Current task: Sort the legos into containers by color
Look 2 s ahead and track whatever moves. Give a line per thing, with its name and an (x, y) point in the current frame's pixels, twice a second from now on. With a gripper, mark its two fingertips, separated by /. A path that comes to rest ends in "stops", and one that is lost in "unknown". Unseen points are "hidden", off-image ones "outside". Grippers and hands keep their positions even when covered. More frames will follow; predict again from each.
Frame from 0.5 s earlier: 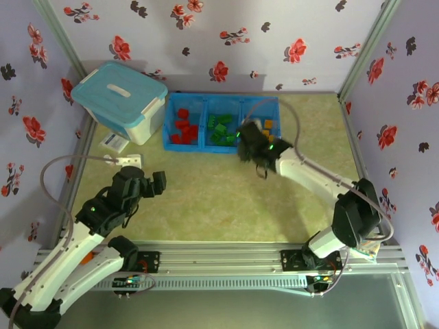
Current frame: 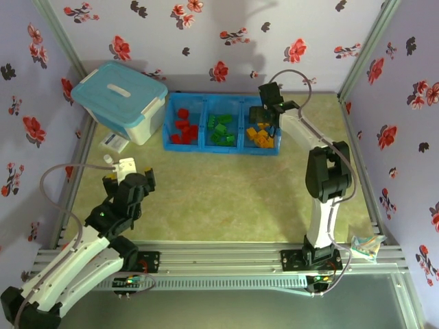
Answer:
robot's left gripper: (115, 174)/(144, 169) (107, 178)/(134, 172) (108, 170)/(132, 163) (114, 152)/(138, 147) (116, 154)/(140, 150)
robot's right gripper: (256, 117)/(279, 118) (294, 166)/(320, 170) (305, 161)/(328, 169) (303, 146)/(326, 154) (302, 149)/(325, 157)

